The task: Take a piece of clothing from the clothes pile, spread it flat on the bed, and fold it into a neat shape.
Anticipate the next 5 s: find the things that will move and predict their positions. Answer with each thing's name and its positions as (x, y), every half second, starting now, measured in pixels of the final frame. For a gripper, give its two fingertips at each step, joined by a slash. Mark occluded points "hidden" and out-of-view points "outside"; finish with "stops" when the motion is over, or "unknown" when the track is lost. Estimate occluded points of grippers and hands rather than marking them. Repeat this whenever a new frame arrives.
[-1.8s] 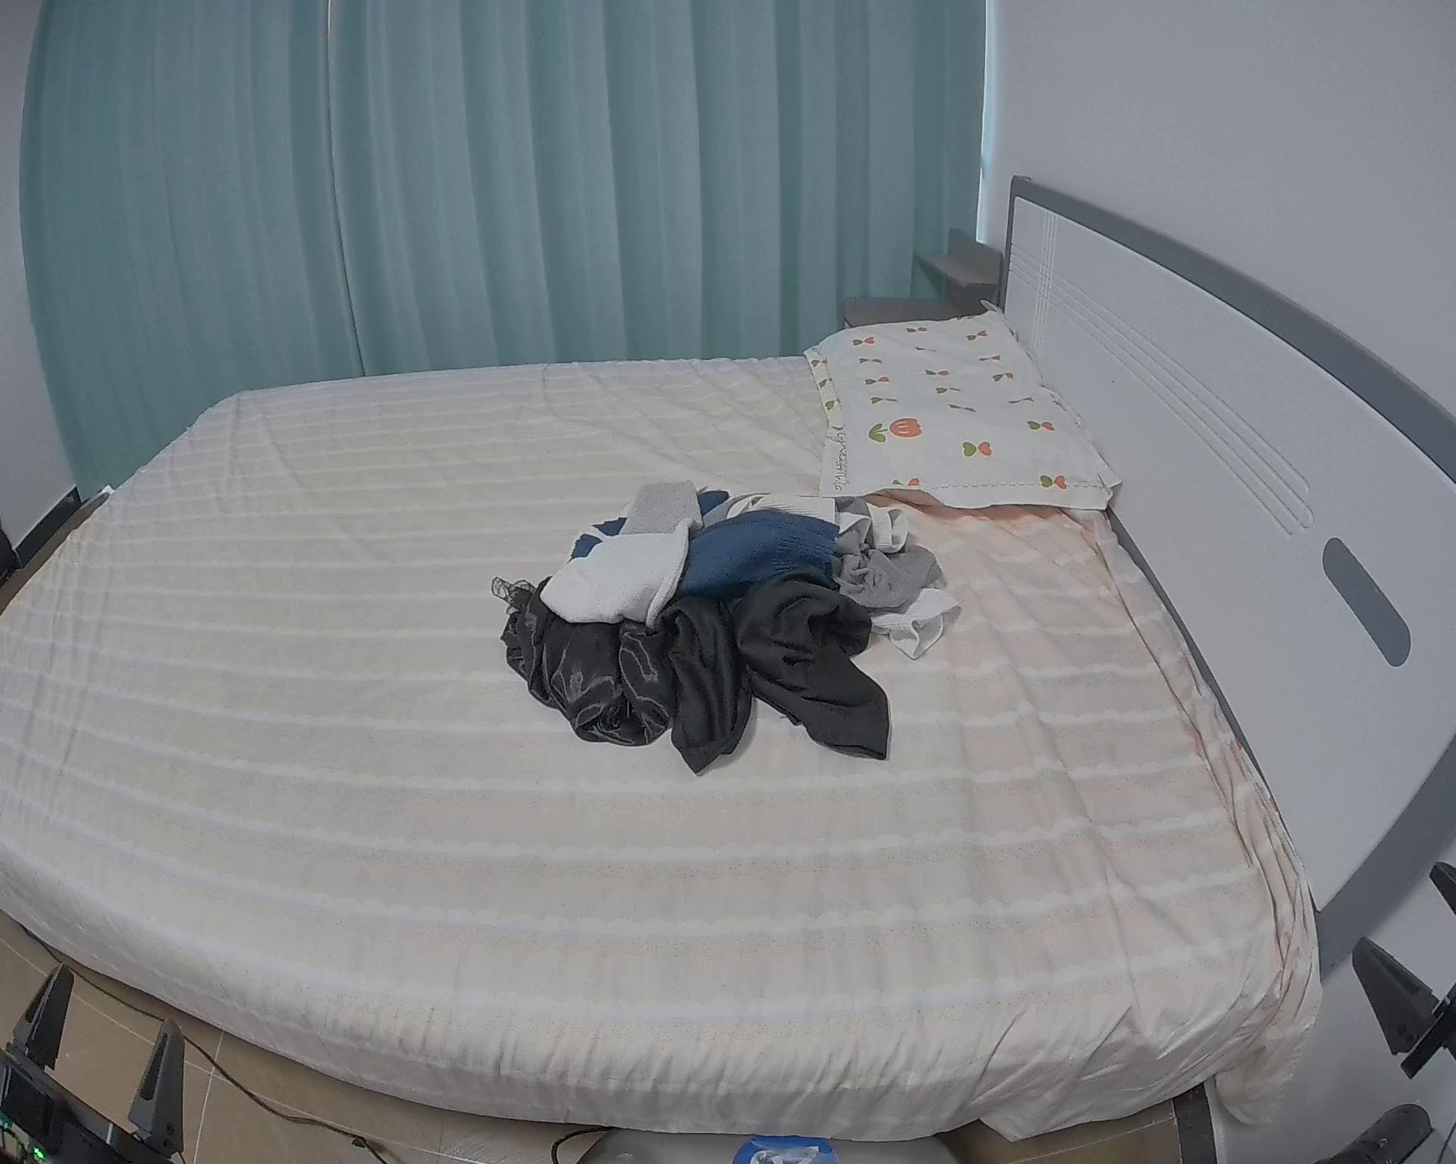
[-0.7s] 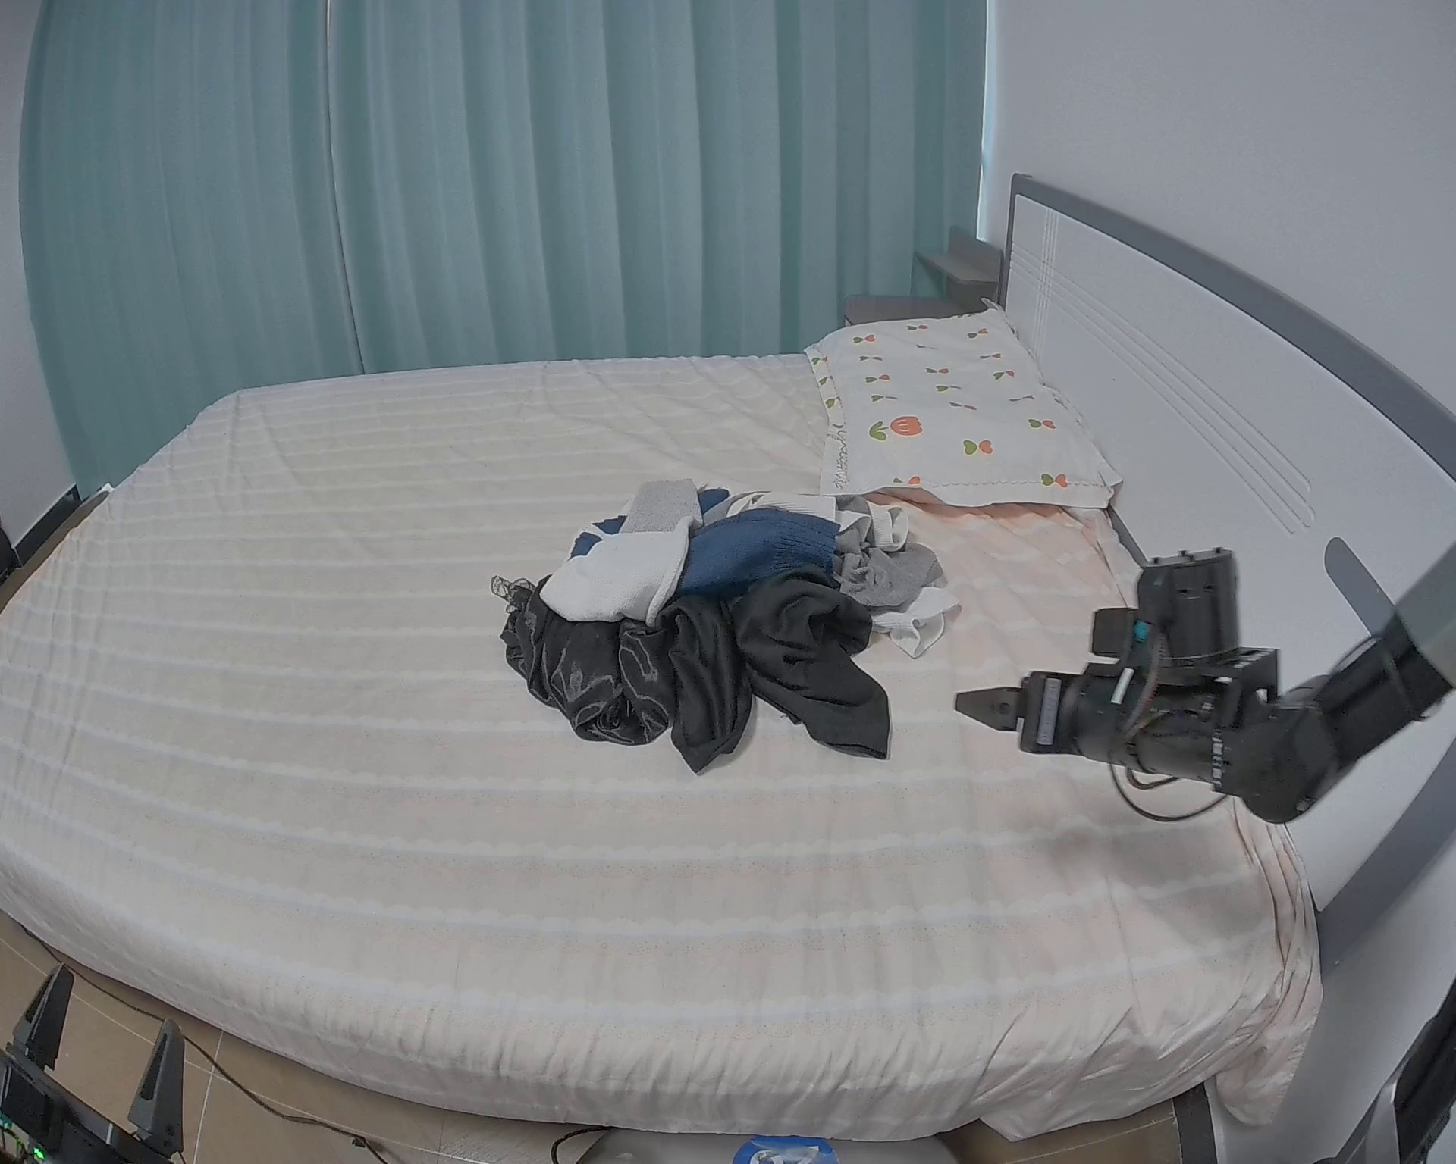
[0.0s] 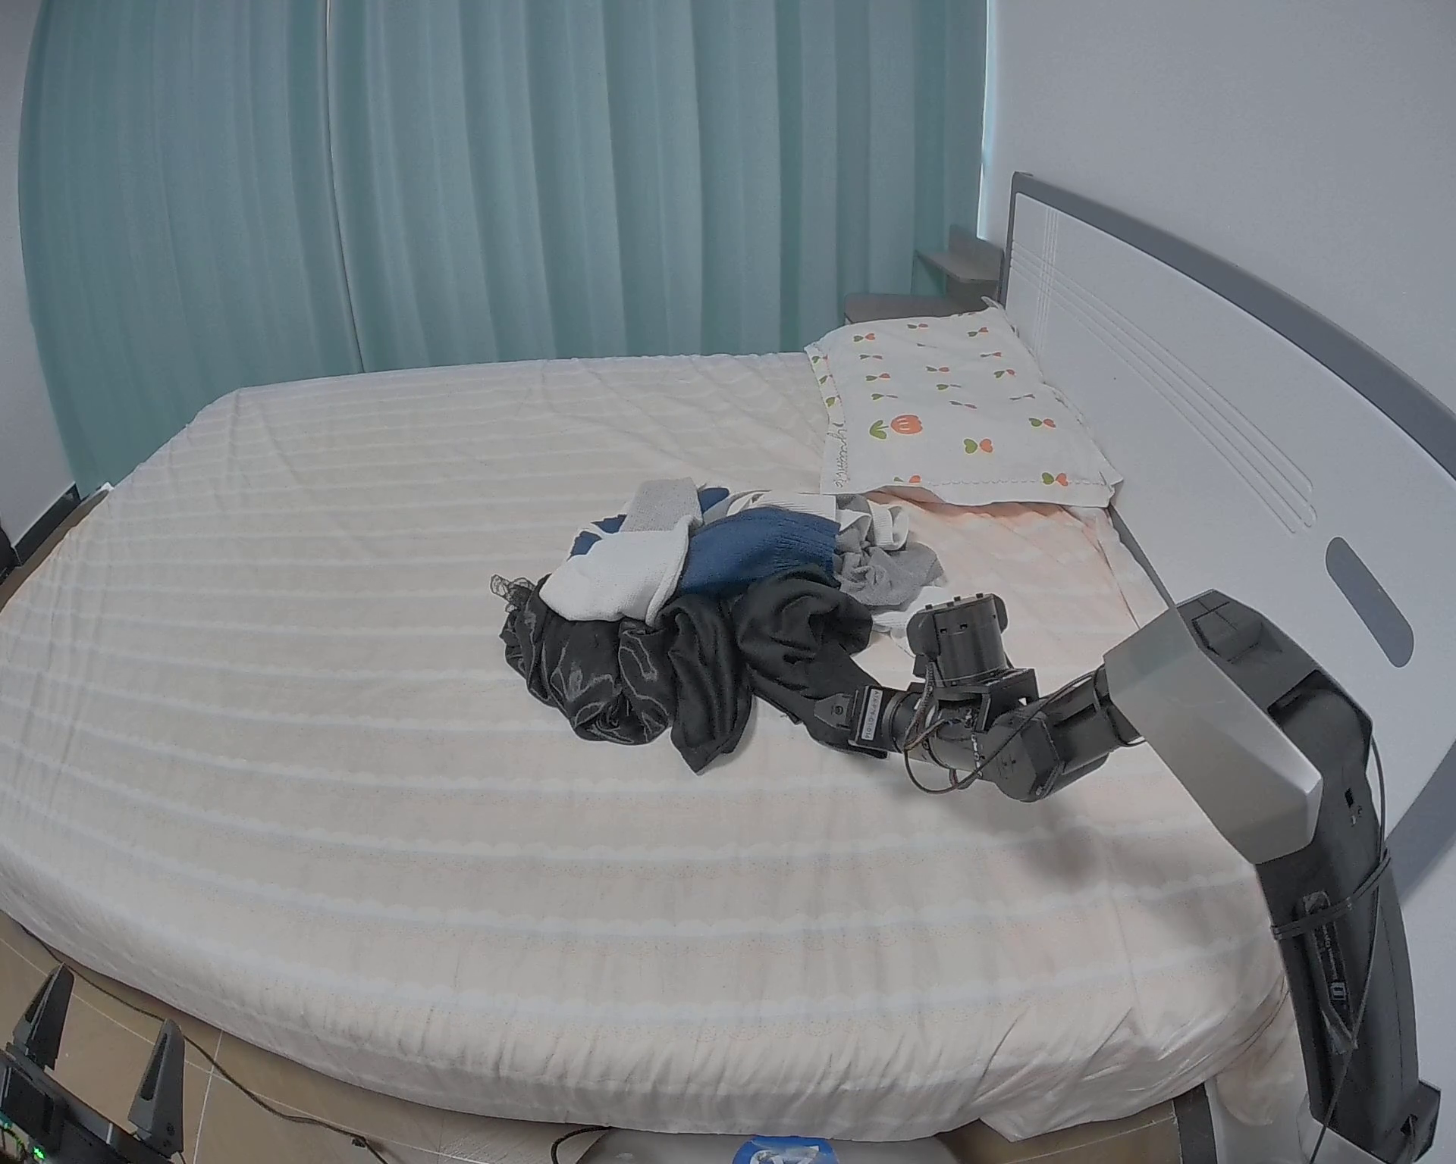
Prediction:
black T-shirt: (769, 662) (774, 667) (780, 672) (785, 677) (816, 709) (847, 740) (860, 753) stops
robot's left gripper: (68, 970)/(171, 1023) (68, 970)/(171, 1023) (68, 970)/(171, 1023) (68, 970)/(171, 1023) (68, 970)/(171, 1023) outside/(77, 929) (155, 834)/(260, 892) (335, 805)/(444, 825) (544, 742)/(643, 712) (656, 765)/(738, 721) (698, 749)/(712, 741)
robot's right gripper: (826, 699)/(912, 716) (815, 702)/(897, 721) (861, 698)/(867, 700) (899, 772)/(906, 773) (986, 854)/(992, 856) (1043, 910)/(1048, 912) (1046, 901)/(1051, 903) (1051, 903)/(1056, 905) (1057, 901)/(1061, 903) stops

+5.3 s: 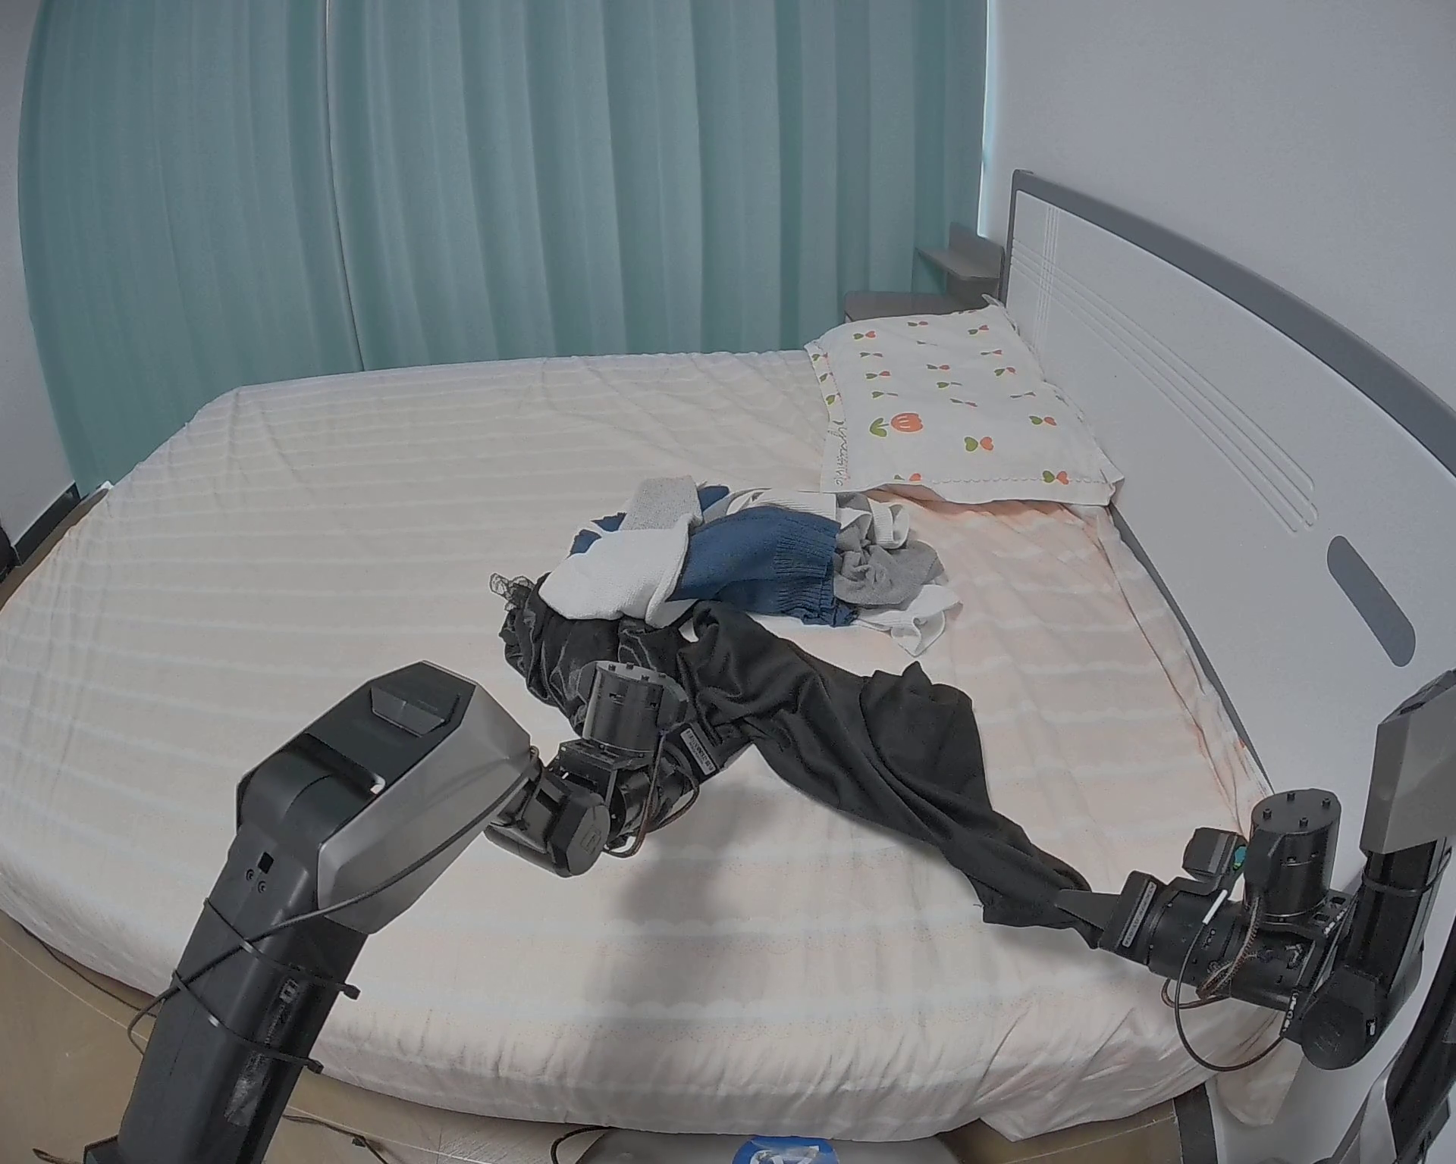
black T-shirt: (865, 750) (834, 763) (804, 777) (793, 781) (795, 778) (805, 782) (821, 790) (836, 797) (843, 805) stops
robot's left gripper: (690, 758)/(694, 755) (649, 672)/(653, 668) (568, 648)/(572, 643) (574, 764)/(578, 759) (593, 801)/(597, 796) (596, 800)/(599, 795) (587, 784)/(591, 779) (574, 763)/(578, 757) (571, 758)/(574, 752) stops
robot's right gripper: (1064, 890)/(1069, 892) (1068, 752)/(1072, 755) (1024, 606)/(1028, 609) (995, 714)/(1000, 717) (992, 737)/(996, 740) (991, 742)/(996, 745) (993, 736)/(998, 739) (996, 719)/(1000, 722) (995, 717)/(1000, 719) (997, 710)/(1002, 713) (993, 704)/(997, 706)

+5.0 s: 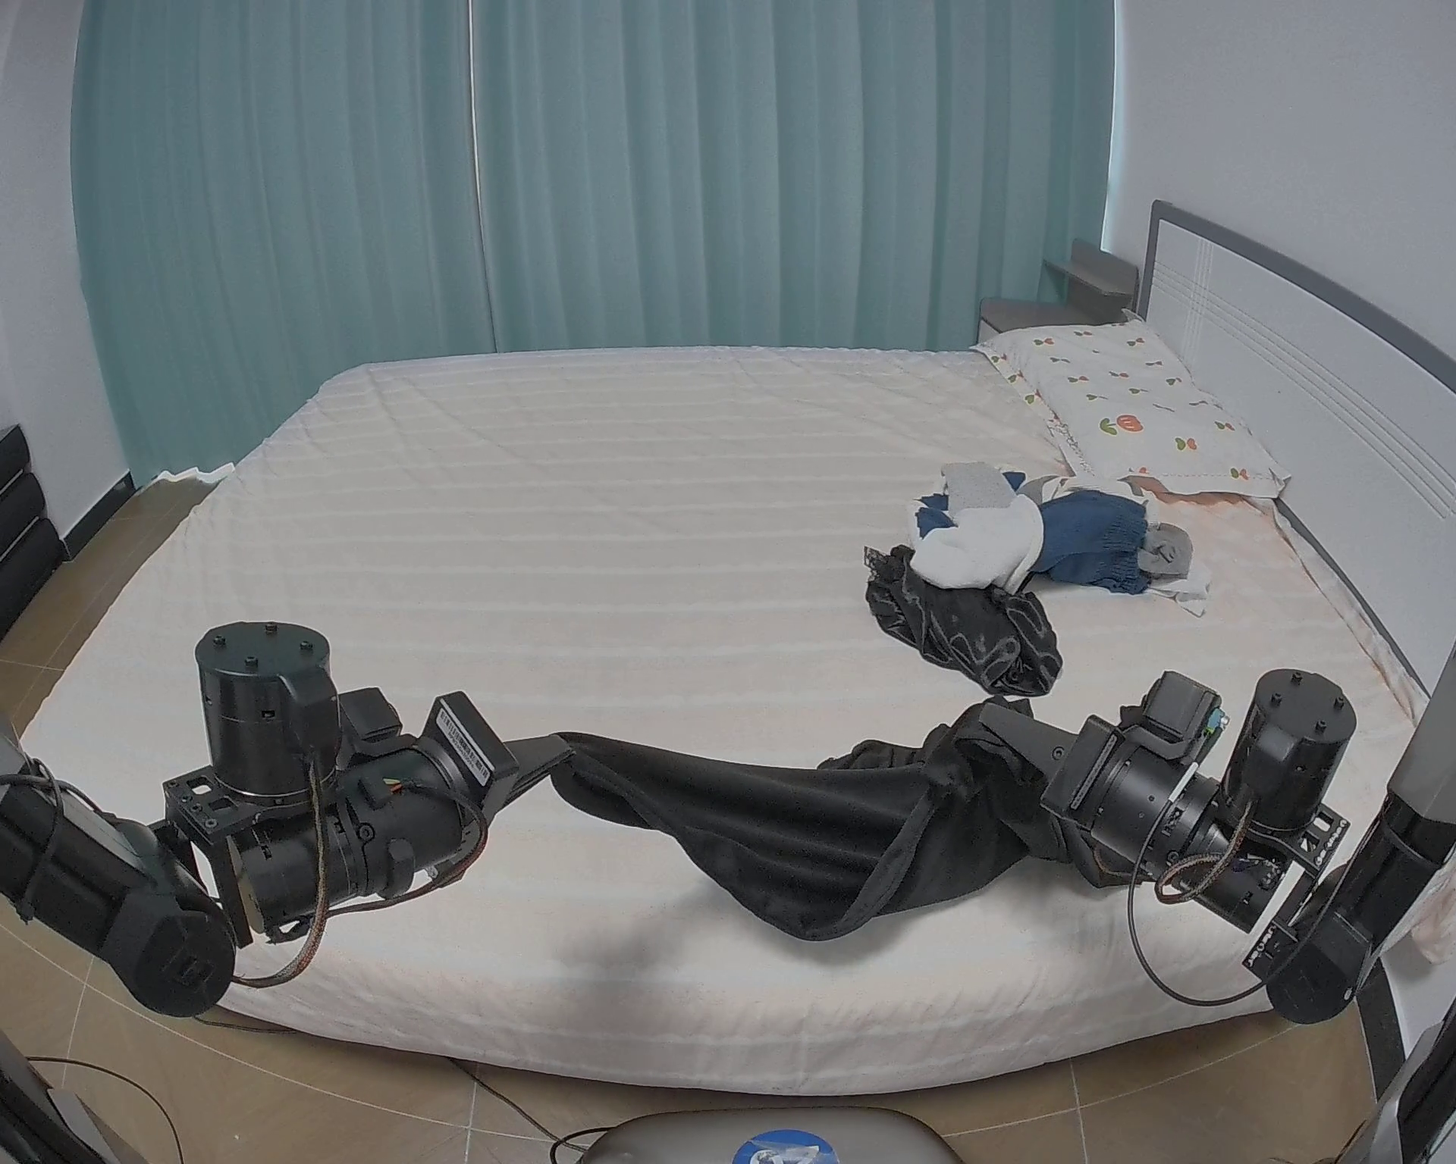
black T-shirt: (851, 814) (846, 812) (860, 821) (873, 830) (860, 830) (892, 697) (842, 659) (837, 648) (837, 716) (835, 778) (819, 850)
robot's left gripper: (562, 753)/(566, 747) (547, 740)/(550, 734) (532, 745)/(535, 739) (552, 790)/(556, 785) (528, 797)/(531, 791) (408, 489)/(409, 479) (419, 414)/(422, 406) (496, 424)/(498, 417) (538, 482)/(541, 477) (561, 529)/(563, 524) (540, 596)/(576, 512)
robot's right gripper: (993, 704)/(997, 706) (970, 688)/(974, 690) (957, 689)/(961, 691) (1013, 745)/(1018, 747) (1102, 744)/(1105, 745) (1332, 274)/(1329, 284) (1242, 144)/(1244, 153) (1125, 226)/(1129, 233) (1087, 308)/(1091, 313) (1051, 409)/(1055, 413) (1013, 515)/(1071, 562)

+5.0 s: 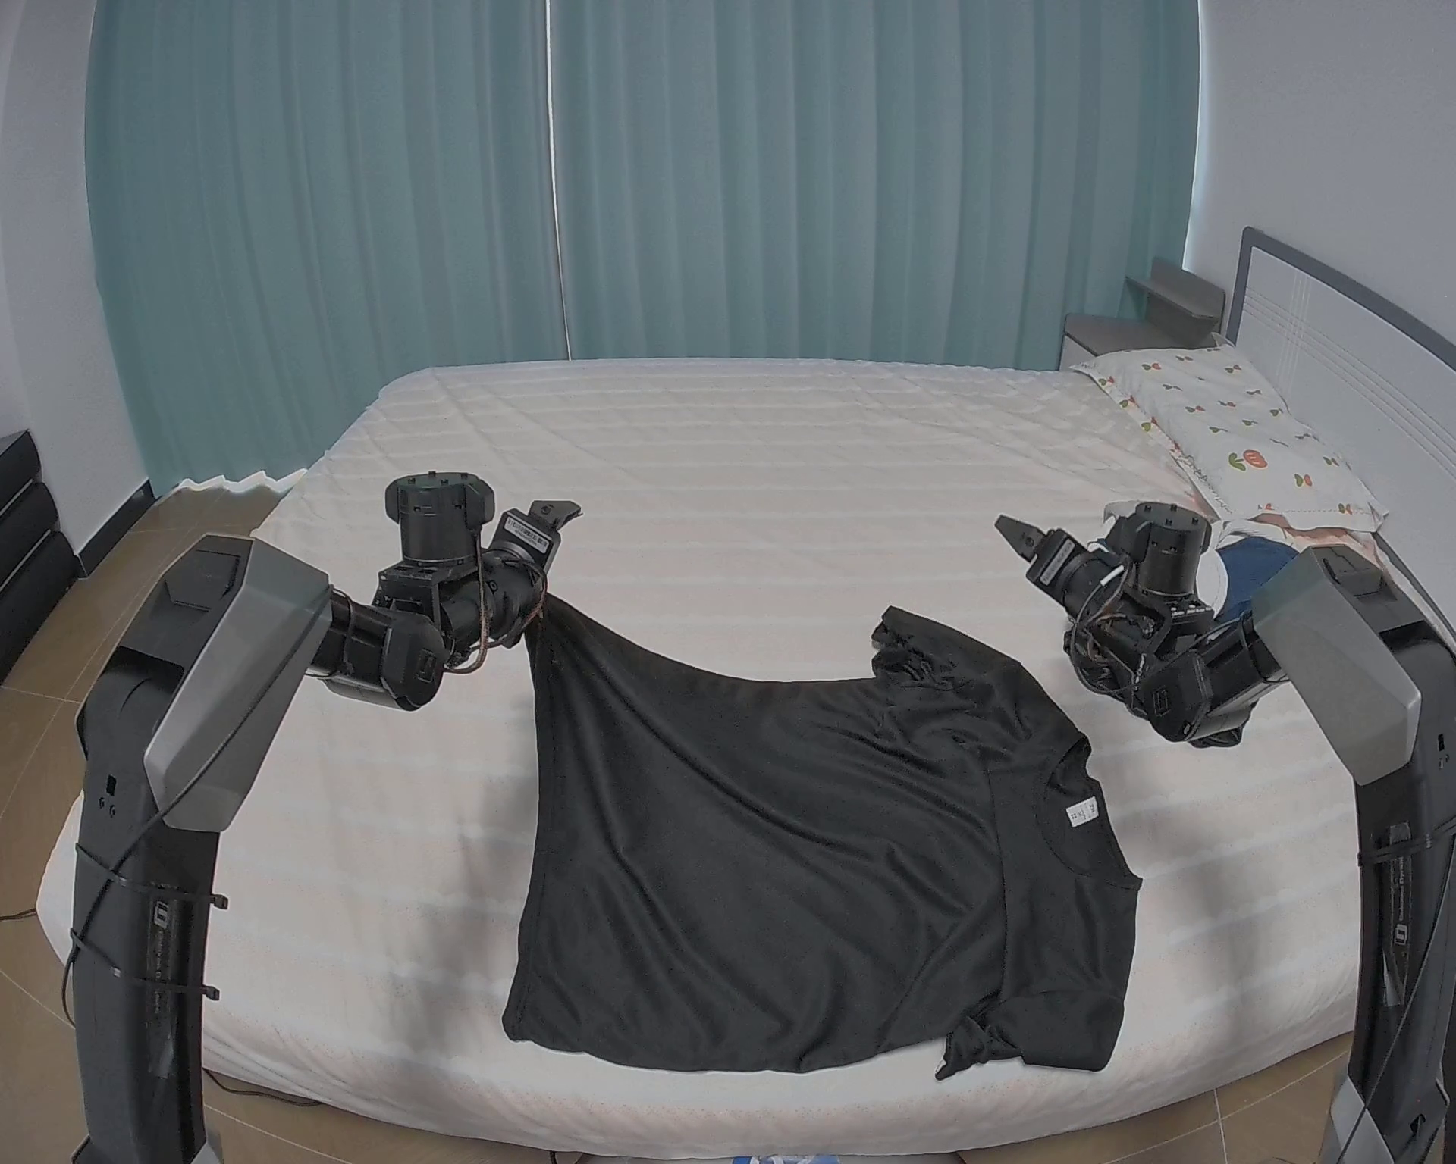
black T-shirt: (819, 850) (819, 850) (819, 855) (819, 857) (820, 857) (824, 855) (827, 853) (830, 850) (830, 850) (829, 827) (828, 797)
robot's left gripper: (540, 596)/(576, 512) (511, 609)/(554, 533) (521, 664)/(572, 586) (512, 656)/(553, 569) (492, 737)/(529, 648) (483, 754)/(499, 656) (478, 757)/(494, 659) (477, 760)/(496, 663) (485, 777)/(510, 684) (493, 868)/(544, 791) (499, 910)/(579, 859)
robot's right gripper: (1013, 515)/(1071, 562) (1044, 626)/(1101, 670) (1043, 661)/(1100, 704) (1052, 676)/(1108, 719) (1056, 691)/(1111, 735) (1033, 690)/(1077, 724) (1064, 675)/(1067, 679) (1075, 649)/(1104, 680) (1094, 707)/(1144, 759) (1112, 794)/(1165, 844) (1111, 810)/(1156, 866)

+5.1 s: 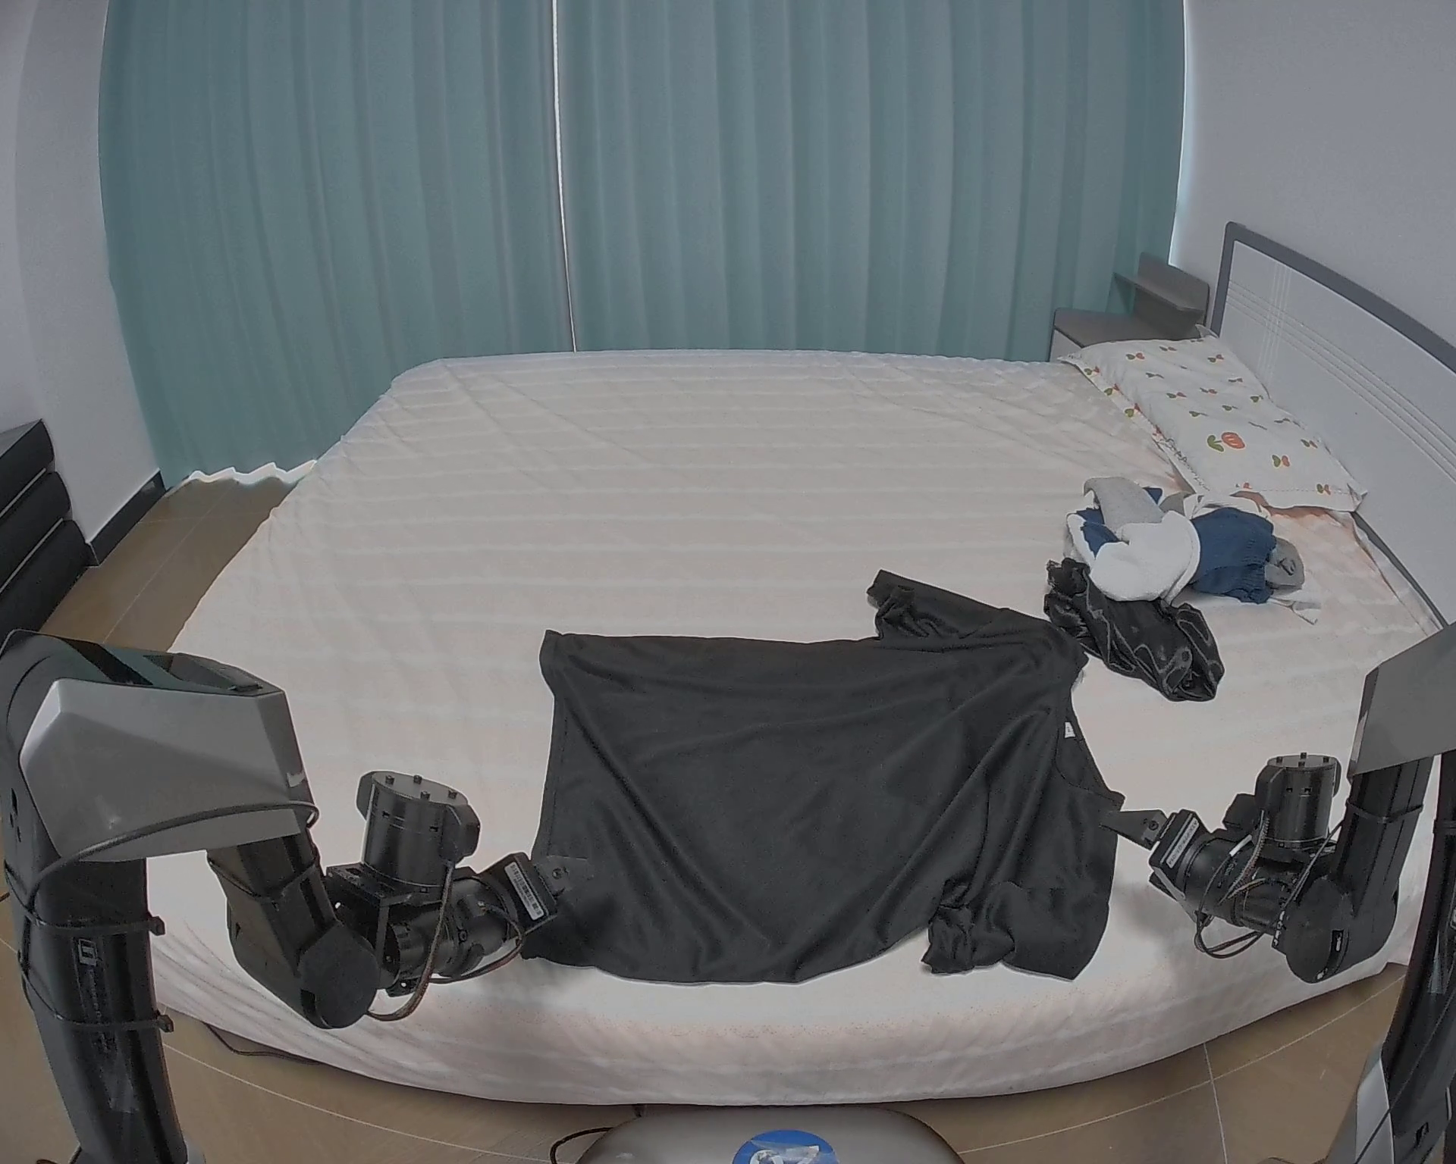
black T-shirt: (828, 791) (828, 791) (828, 791) (828, 781) (827, 769) (817, 753) (814, 752) (814, 753) (814, 753) (814, 753) (821, 769)
robot's left gripper: (506, 917)/(588, 868) (517, 927)/(608, 889) (531, 916)/(536, 914) (485, 885)/(490, 883) (463, 845)/(467, 841) (451, 830)/(455, 826) (451, 829)/(454, 826) (450, 830)/(454, 827) (449, 830)/(452, 827) (449, 830)/(453, 827) (450, 848)/(454, 845)
robot's right gripper: (1111, 813)/(1156, 869) (1107, 817)/(1153, 871) (1090, 858)/(1141, 903) (1076, 871)/(1120, 907) (1101, 813)/(1104, 815) (1088, 744)/(1091, 746) (1053, 702)/(1098, 745) (1044, 797)/(1093, 829) (1016, 827)/(1070, 853) (1015, 831)/(1062, 853) (1100, 871)/(1103, 873)

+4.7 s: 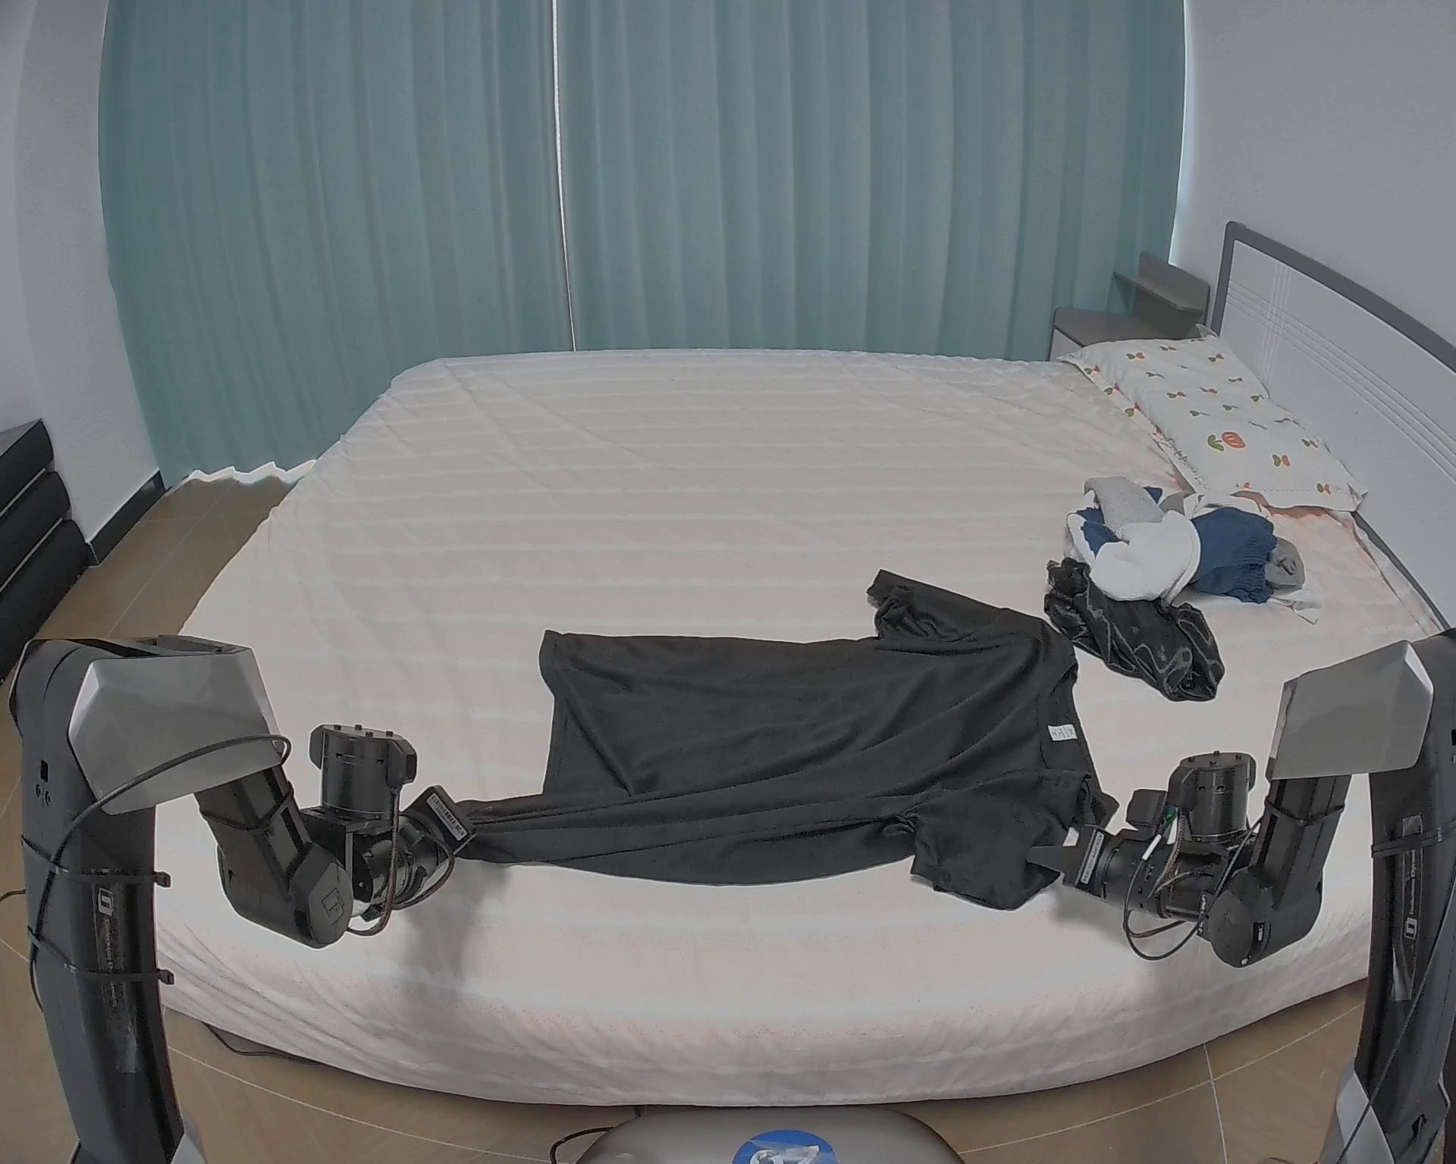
black T-shirt: (814, 753) (826, 780) (828, 807) (819, 818) (819, 818) (819, 818) (807, 821) (785, 827) (772, 836) (773, 850) (773, 860)
robot's left gripper: (449, 831)/(452, 827) (453, 890)/(458, 887) (463, 958)/(469, 957) (451, 985)/(501, 974) (436, 936)/(528, 895) (441, 912)/(522, 856) (454, 921)/(535, 864) (458, 904)/(534, 841) (453, 859)/(520, 789) (440, 795)/(497, 718) (452, 735)/(508, 663)
robot's right gripper: (1038, 844)/(1047, 848) (1139, 894)/(1142, 895) (1191, 939)/(1194, 940) (1173, 959)/(1204, 964) (1160, 857)/(1211, 892) (1136, 763)/(1158, 837) (1134, 773)/(1151, 849) (1130, 783)/(1147, 858) (1127, 787)/(1146, 862) stops

